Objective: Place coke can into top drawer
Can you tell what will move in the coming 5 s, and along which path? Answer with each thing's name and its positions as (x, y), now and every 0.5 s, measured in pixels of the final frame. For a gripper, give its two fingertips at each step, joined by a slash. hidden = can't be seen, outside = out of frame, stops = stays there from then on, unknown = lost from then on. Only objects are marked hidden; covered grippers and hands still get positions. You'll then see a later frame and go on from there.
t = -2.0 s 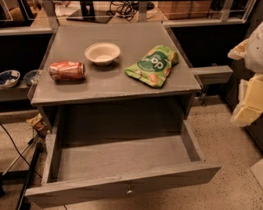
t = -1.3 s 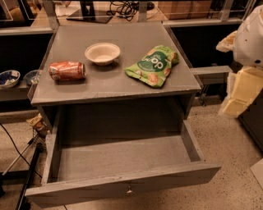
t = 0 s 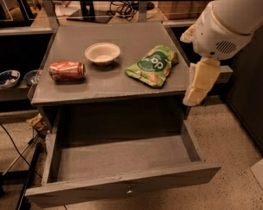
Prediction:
robot gripper with yellow fingers: (189, 103)/(182, 39) (182, 100)/(176, 37) (171, 94)/(166, 33) (163, 91)/(157, 32) (159, 91)/(152, 34) (145, 84)/(139, 27) (141, 82)/(135, 25) (139, 81)/(131, 25) (136, 78)/(127, 24) (128, 71)/(117, 17) (122, 66)/(110, 11)

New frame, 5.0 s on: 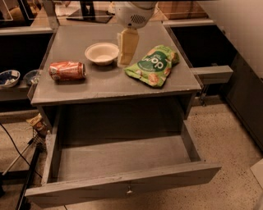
robot gripper with yellow fingers: (122, 66)/(110, 11) (118, 66)/(102, 15) (113, 65)/(94, 17) (109, 66)/(90, 18) (101, 67)/(79, 22) (99, 67)/(79, 24) (93, 65)/(74, 26) (87, 64)/(69, 27) (83, 64)/(65, 27) (77, 67)/(58, 29) (77, 68)/(58, 31)

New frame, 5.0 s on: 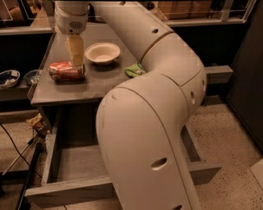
robot gripper with yellow fingers: (77, 68)/(58, 31) (73, 75)/(55, 40) (71, 79)/(54, 45) (70, 80)/(56, 47) (70, 82)/(57, 50) (71, 83)/(59, 52) (70, 83)/(60, 57) (68, 80)/(61, 61) (67, 79)/(62, 62) stops

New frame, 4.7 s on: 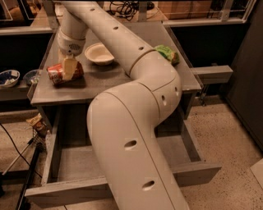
red coke can: (65, 73) (63, 72) (64, 72) (65, 72) (67, 75) (69, 83) (71, 92) (76, 101) (88, 115) (88, 118) (92, 126)
robot gripper with yellow fingers: (67, 79)/(61, 63) (65, 79)/(59, 61) (65, 80)/(59, 60) (67, 81)/(61, 60) (68, 84)/(63, 62) (69, 93)/(65, 69) (70, 104)/(68, 78) (75, 113)/(74, 88) (85, 127)/(87, 103) (86, 130)/(88, 106) (90, 137)/(92, 114)

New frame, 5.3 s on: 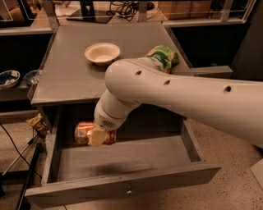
red coke can: (95, 133) (94, 135) (90, 141) (93, 142) (97, 143) (99, 143) (102, 144) (104, 150) (106, 152) stops
robot gripper with yellow fingers: (93, 145)/(96, 122) (92, 146)/(95, 124) (87, 151)/(91, 130) (90, 152)/(94, 132) (95, 152)/(99, 133) (96, 152)/(100, 134) (98, 153)/(103, 135) (101, 159)/(106, 141) (101, 161)/(107, 143) stops

